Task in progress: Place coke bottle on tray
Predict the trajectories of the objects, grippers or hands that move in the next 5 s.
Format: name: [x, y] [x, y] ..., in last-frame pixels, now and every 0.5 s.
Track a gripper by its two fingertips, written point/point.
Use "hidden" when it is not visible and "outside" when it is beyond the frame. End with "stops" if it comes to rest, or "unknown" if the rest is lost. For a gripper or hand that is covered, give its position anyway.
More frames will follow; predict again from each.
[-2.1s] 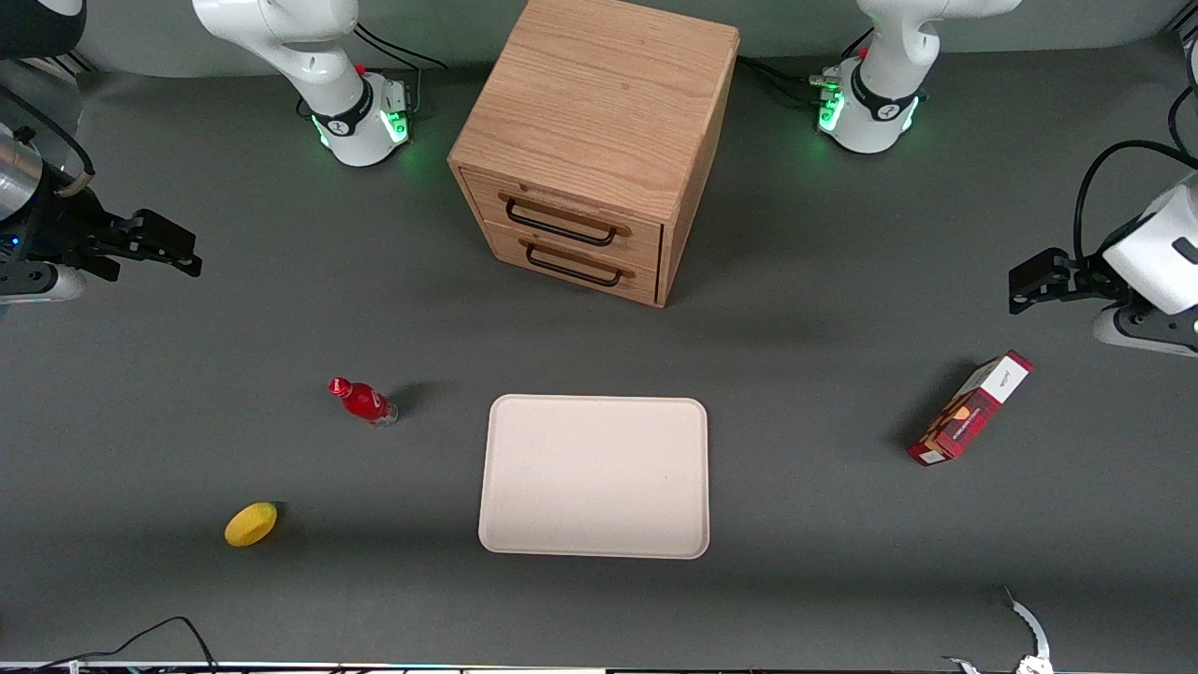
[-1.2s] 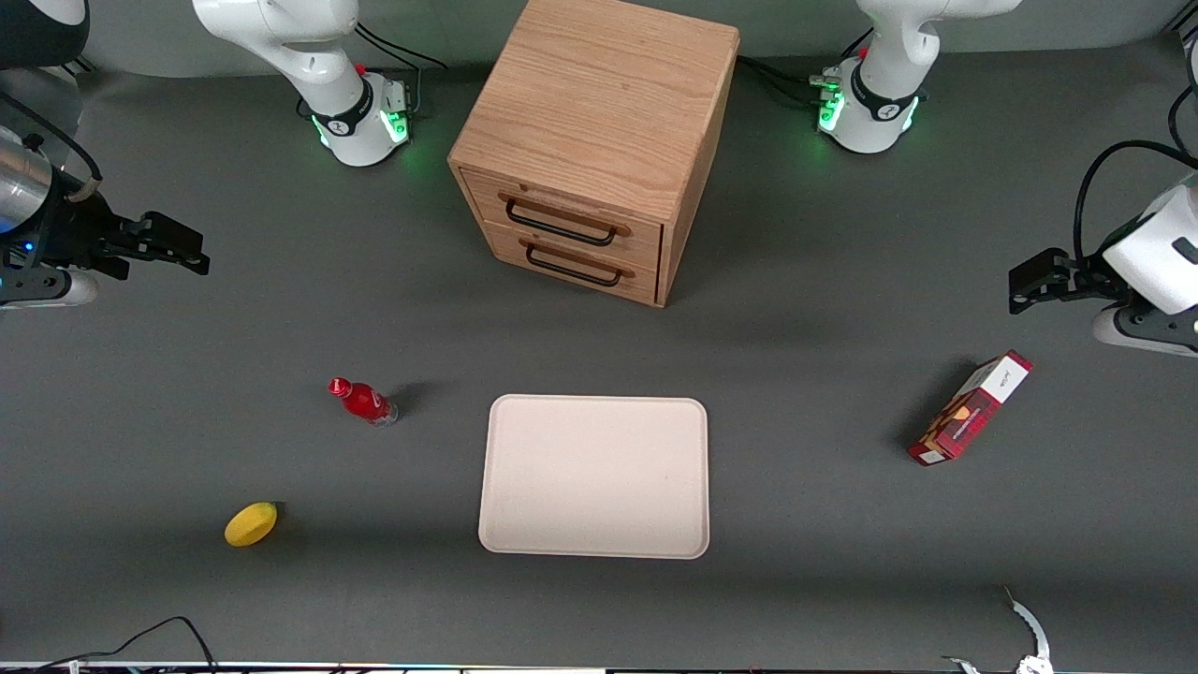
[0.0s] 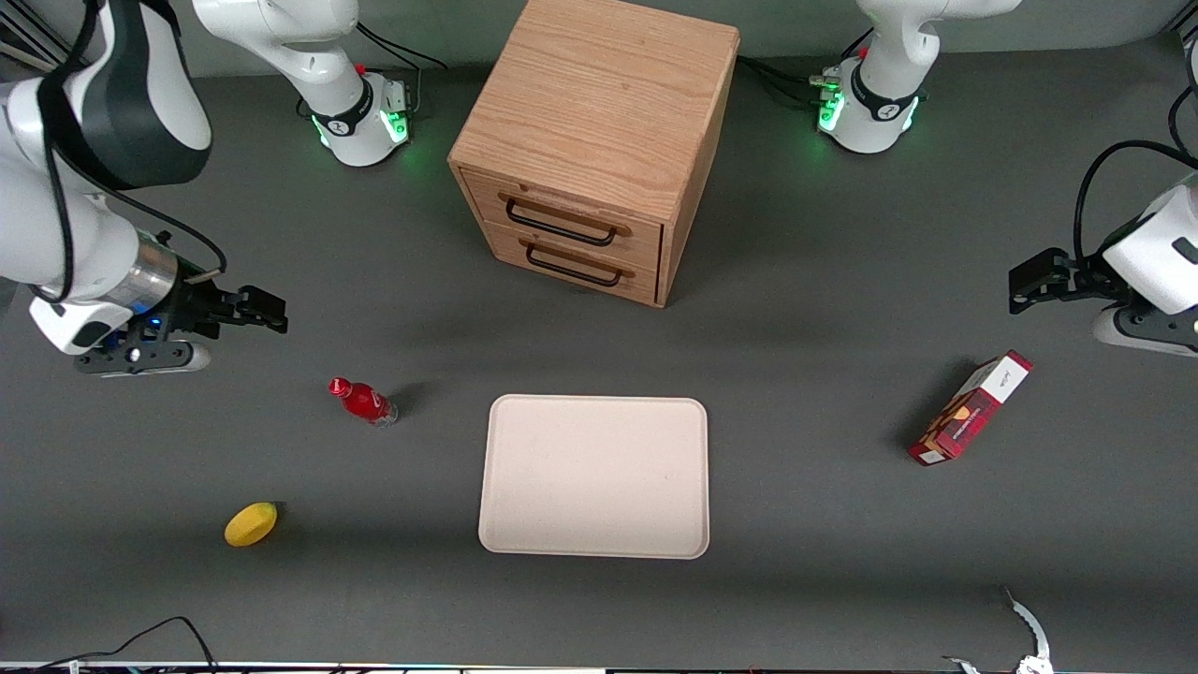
red coke bottle: [365, 401] [365, 401] [365, 401] [365, 401] [365, 401] [365, 401] [336, 378] [304, 353] [272, 327] [288, 331] [395, 366]
gripper: [220, 332]/[282, 327] [264, 362]/[324, 356] [294, 390]/[351, 383] [309, 394]/[364, 386] [315, 394]/[368, 386] [324, 394]/[364, 388] [336, 394]/[354, 391] [301, 365]/[321, 362] [233, 317]/[257, 314] [244, 315]/[268, 313] [363, 354]/[385, 354]

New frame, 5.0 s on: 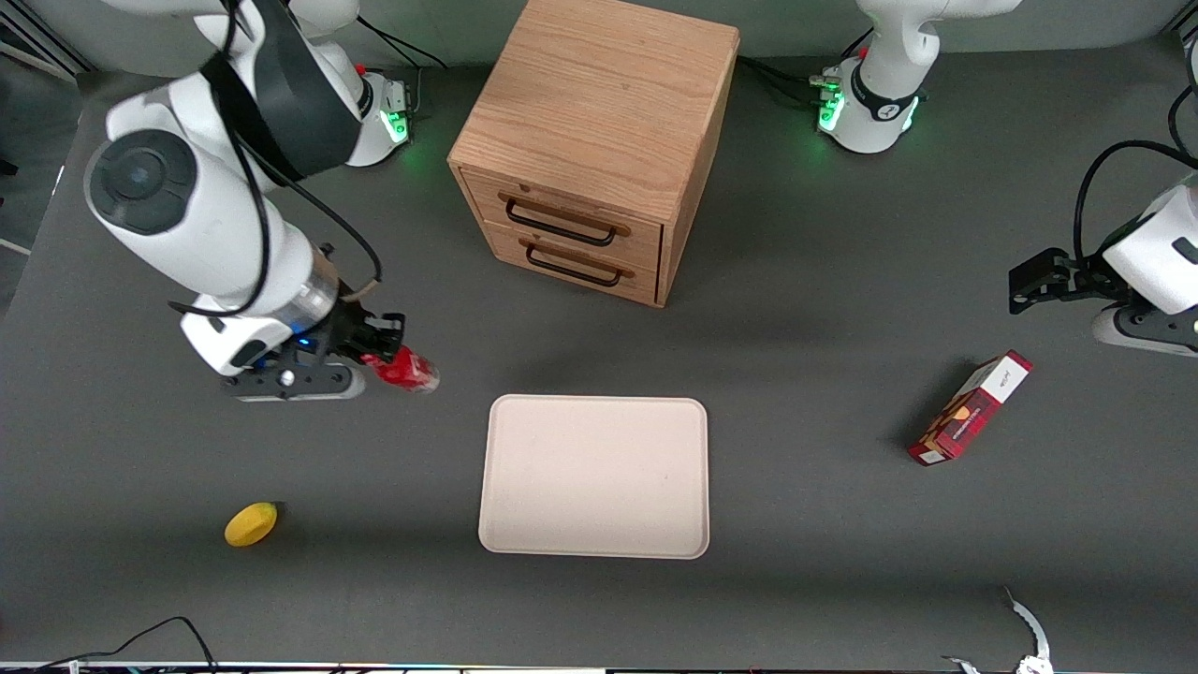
red coke bottle: [402, 369] [455, 417] [484, 451] [494, 474] [500, 496] [504, 507] stops
gripper: [368, 358]/[391, 357] [423, 418]/[445, 417] [454, 434]/[475, 430] [468, 474]/[488, 468] [474, 494]/[493, 488] [474, 497]/[495, 492] [464, 503]/[506, 491] [454, 506]/[513, 489] [435, 493]/[496, 477] [312, 416]/[380, 407] [195, 349]/[260, 353]

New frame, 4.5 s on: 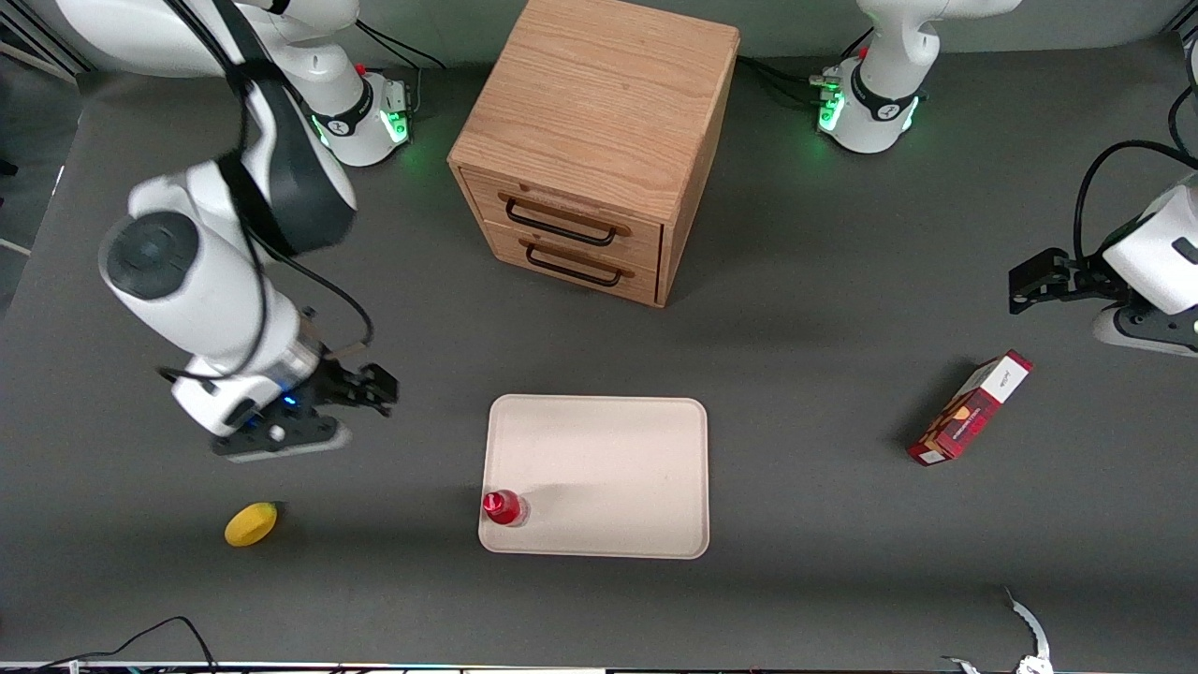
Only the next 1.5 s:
gripper: [317, 419]/[385, 410] [198, 350]/[264, 355] [129, 321]/[198, 323] [99, 280]/[177, 277]

